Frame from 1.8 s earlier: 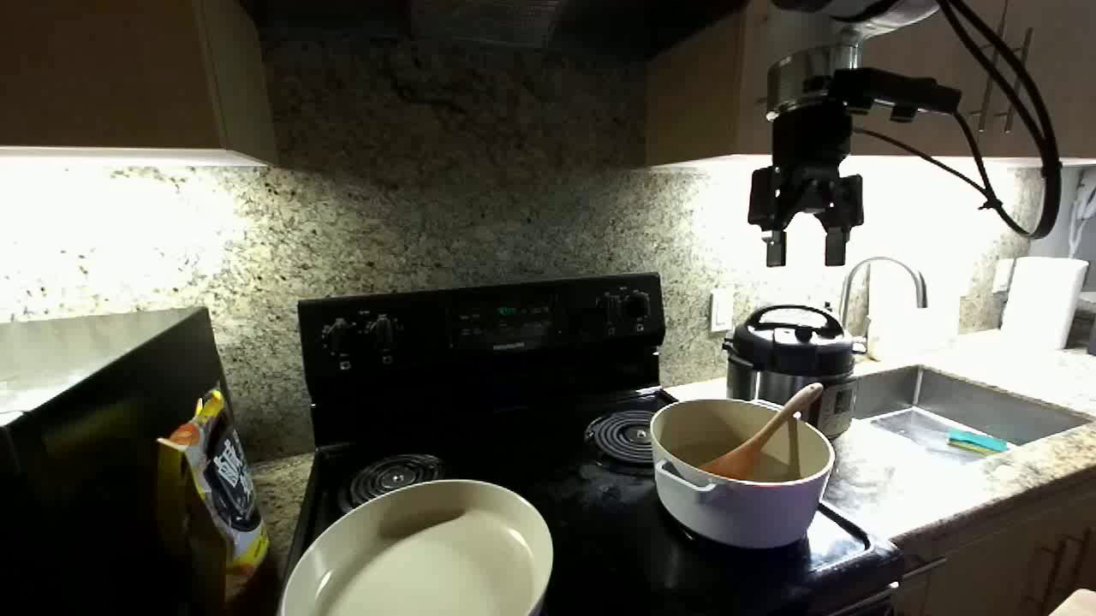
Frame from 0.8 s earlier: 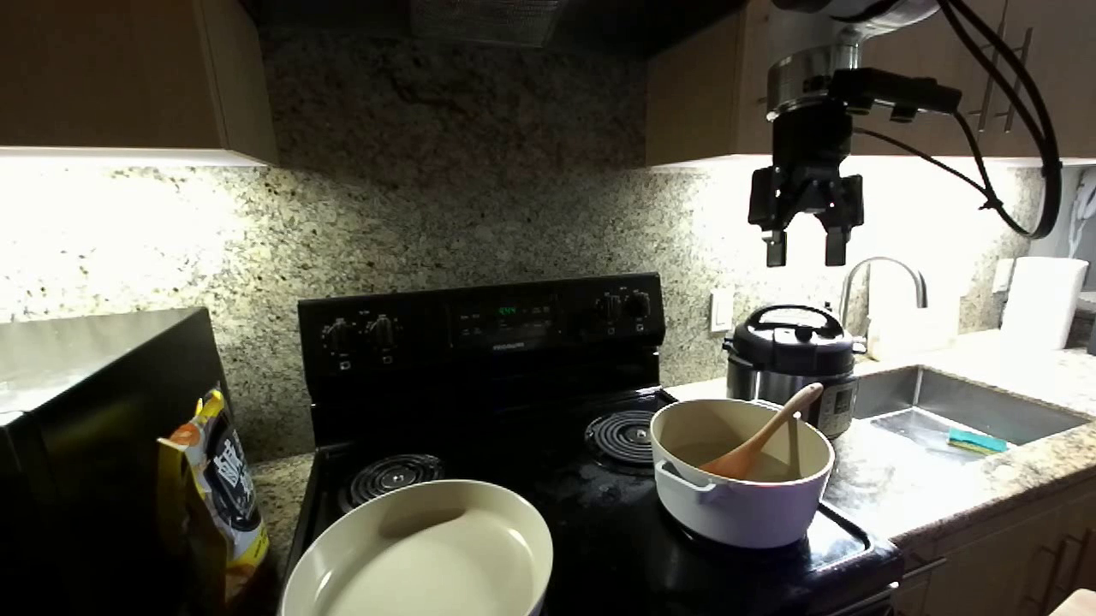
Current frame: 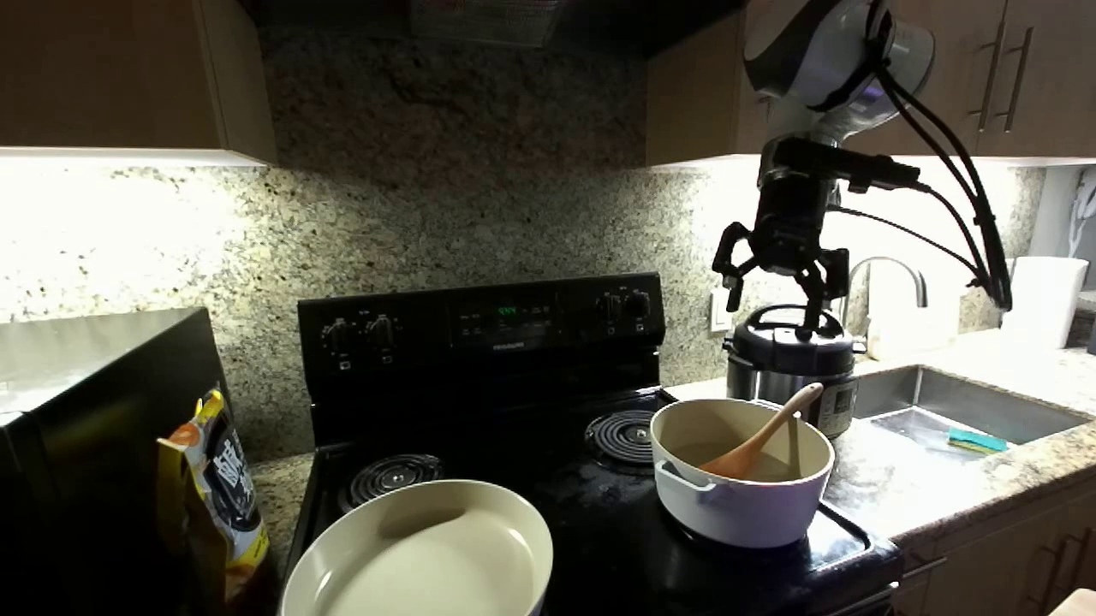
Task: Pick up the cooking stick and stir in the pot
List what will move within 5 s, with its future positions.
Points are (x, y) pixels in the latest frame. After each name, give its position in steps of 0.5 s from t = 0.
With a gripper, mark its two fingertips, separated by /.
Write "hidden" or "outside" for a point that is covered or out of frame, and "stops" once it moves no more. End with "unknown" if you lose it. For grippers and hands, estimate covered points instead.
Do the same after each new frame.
gripper: (809, 333)/(736, 315) (814, 371)/(734, 345) (809, 362)/(732, 337) (806, 381)/(743, 356) (802, 402)/(757, 374) (818, 423)/(789, 395) (827, 425)/(808, 399) (828, 412)/(809, 385) (810, 408)/(794, 388) (806, 412)/(797, 401) (824, 414)/(799, 392)

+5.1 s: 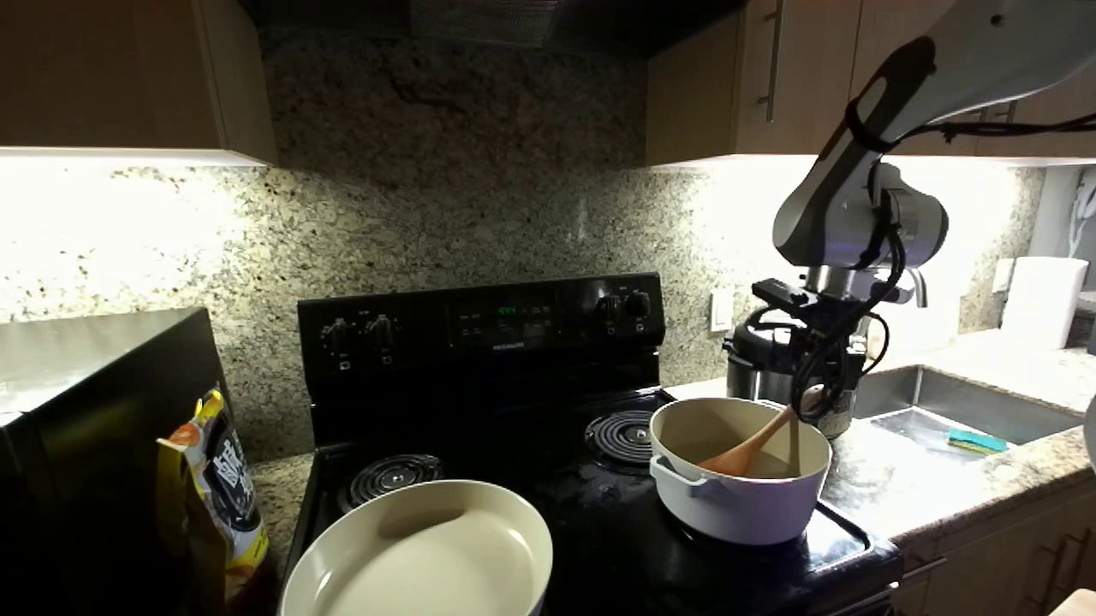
wooden spoon: (752, 443) (750, 443) (747, 443) (758, 443) (760, 437) (761, 431) (762, 424) (758, 423) (750, 424) (763, 419) (770, 423)
gripper: (825, 411)/(800, 391) (815, 408)/(804, 400) (812, 405)/(802, 397) (825, 399)/(814, 392) (829, 370)/(818, 364) (808, 368)/(798, 362) (828, 362)/(819, 356) (822, 361)/(813, 355) (810, 368)/(801, 362) (828, 354)/(820, 348) (837, 361)/(829, 356)

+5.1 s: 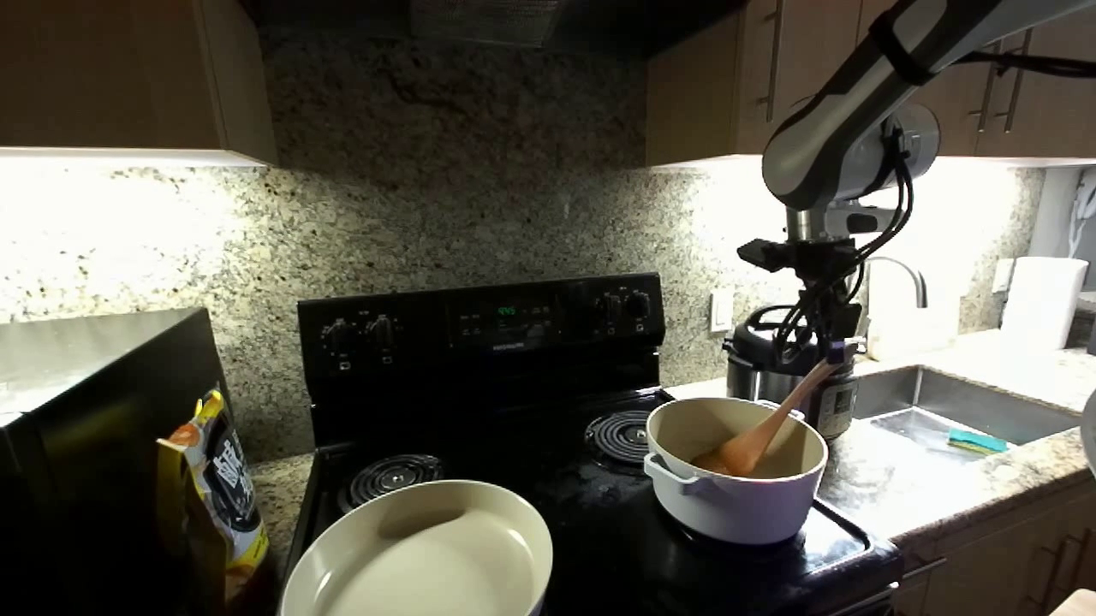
wooden spoon: (771, 424) (748, 423) (745, 420) (749, 418) (755, 416) (781, 427) (821, 433) (824, 428) (813, 415) (785, 404) (758, 405)
gripper: (836, 364)/(828, 359) (805, 365)/(797, 360) (800, 362)/(795, 356) (803, 357)/(799, 351) (810, 354)/(806, 349) (825, 359)/(822, 355) (946, 417)/(938, 411) (921, 376)/(911, 369) (866, 329)/(856, 323) (814, 315)/(804, 309) (785, 325)/(775, 319)

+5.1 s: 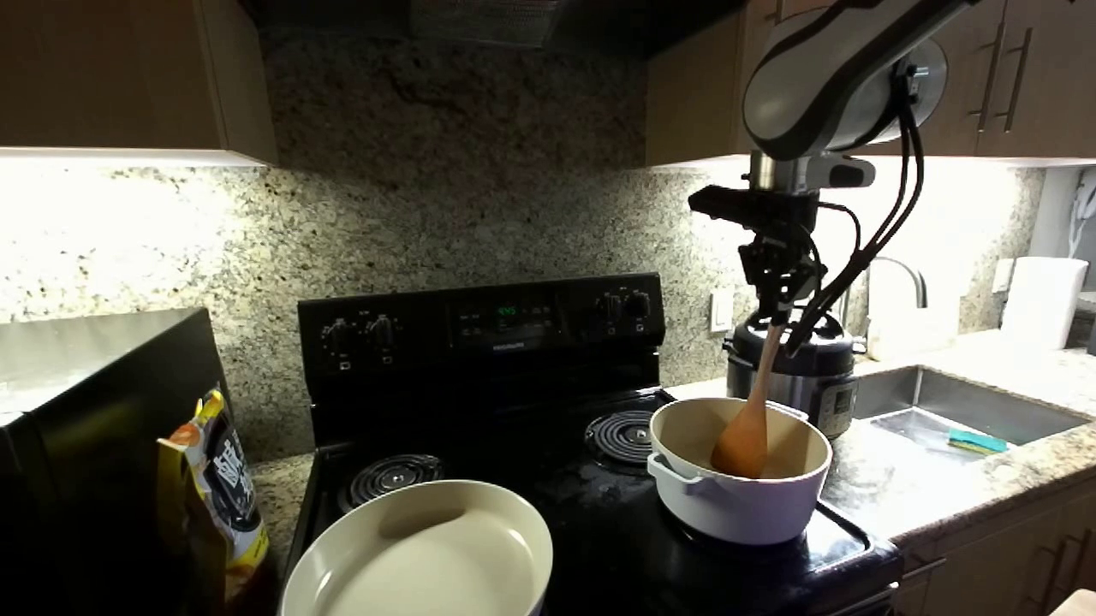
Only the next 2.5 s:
wooden spoon: (752, 407) (729, 401) (755, 435) (779, 465) stops
gripper: (778, 325)/(768, 319) (744, 319)/(734, 314) (740, 340)/(730, 335) (755, 348)/(744, 343) (770, 345)/(734, 333) (791, 356)/(732, 341)

